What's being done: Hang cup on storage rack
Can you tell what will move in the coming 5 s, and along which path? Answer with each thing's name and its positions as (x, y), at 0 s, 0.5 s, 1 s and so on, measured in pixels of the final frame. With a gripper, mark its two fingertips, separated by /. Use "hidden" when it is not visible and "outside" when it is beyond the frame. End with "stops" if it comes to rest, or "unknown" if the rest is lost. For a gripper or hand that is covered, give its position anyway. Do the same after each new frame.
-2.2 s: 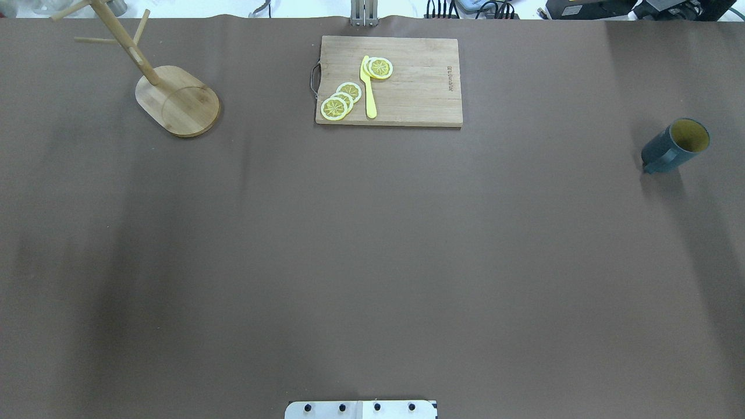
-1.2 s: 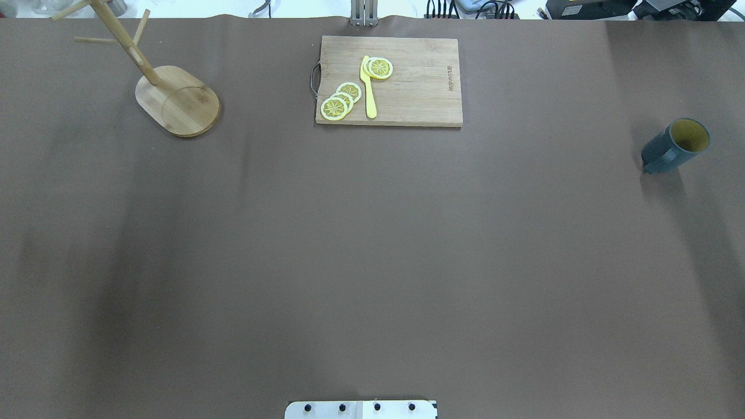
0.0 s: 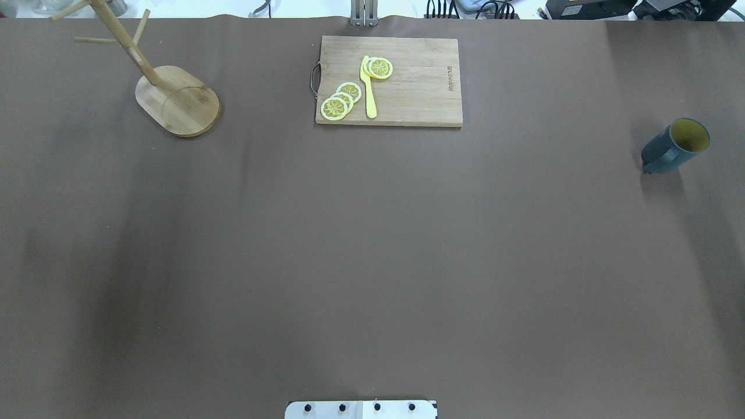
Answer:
blue mug with yellow interior: (674, 145) (674, 145) (674, 145) (674, 145) (674, 145) (674, 145) (667, 143) (638, 141) (517, 153) (401, 186) (365, 205)
robot's right gripper: outside outside outside (739, 149)/outside (683, 132)/(717, 132) (677, 144)/(705, 142) (676, 150)/(689, 149) (653, 138)/(655, 138) (528, 159)/(530, 159) (418, 196)/(420, 196) (384, 214)/(386, 215)

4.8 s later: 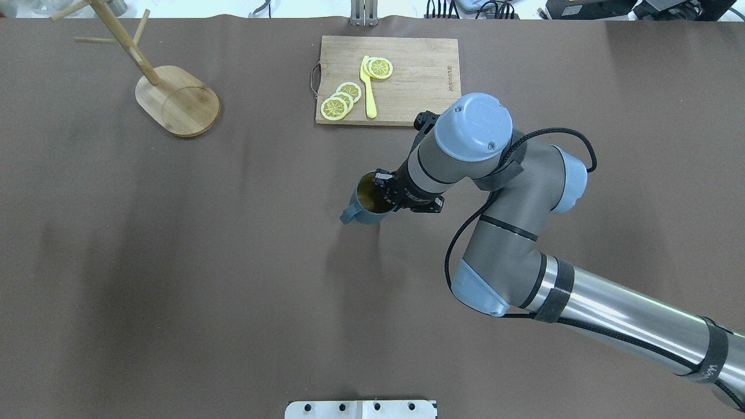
blue mug with yellow interior: (369, 198) (359, 215) stops
robot's left gripper: outside outside outside outside/(11, 174) (106, 162)/(126, 184) (204, 170)/(221, 199) (274, 194)/(290, 228) (296, 204)/(313, 240) (317, 221)/(335, 260) (317, 222)/(338, 259) (310, 198)/(332, 234)
robot's right gripper: (390, 208)/(393, 209) (379, 222)/(381, 223) (366, 223)/(385, 231) (367, 195)/(411, 215) (432, 173)/(476, 191) (492, 162)/(535, 176) (567, 158)/(610, 165) (647, 166)/(691, 168) (664, 170)/(707, 171) (666, 168)/(709, 168) (672, 169)/(717, 170)

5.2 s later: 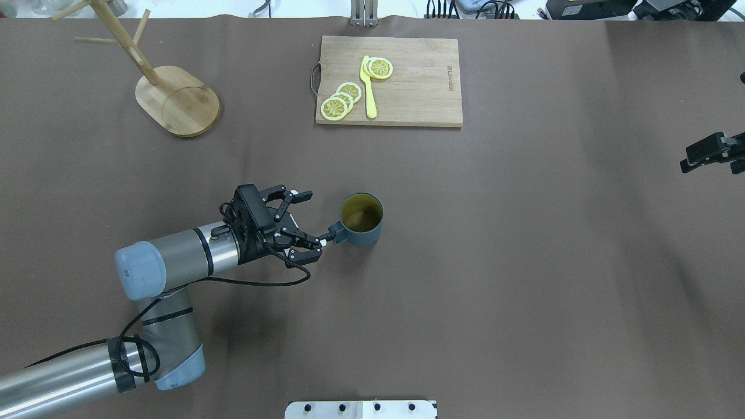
blue mug with yellow interior: (360, 219) (360, 219) (360, 219) (359, 219) (354, 209) (331, 164) (279, 81) (231, 23) hidden hidden hidden
robot's left gripper: (313, 200)/(334, 236) (318, 202)/(338, 237) (322, 205)/(341, 236) (330, 219)/(341, 237) (331, 224)/(336, 231) (301, 161)/(308, 164) (260, 100)/(266, 98) (219, 41)/(220, 32) outside outside outside
robot's right gripper: (679, 171)/(723, 172) (693, 174)/(737, 175) (701, 175)/outside (699, 173)/(744, 173) (698, 171)/(743, 172) (706, 165)/outside (707, 162)/outside (709, 157)/outside (714, 153)/outside (721, 151)/outside (724, 149)/outside

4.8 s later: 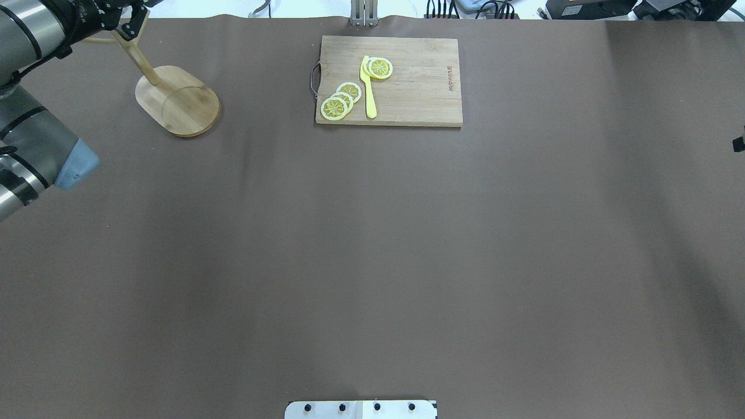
robot's left gripper: outside (146, 9)/outside (126, 11)/outside (119, 14)/(113, 3) (122, 25)/outside (110, 44)/outside (60, 54)/(50, 4) outside outside outside outside
robot's right gripper: (723, 149)/outside (724, 148)/outside (726, 150)/outside (727, 150)/outside (726, 150)/outside (725, 151)/outside (723, 153)/outside (722, 156)/outside (724, 156)/outside (733, 157)/outside outside

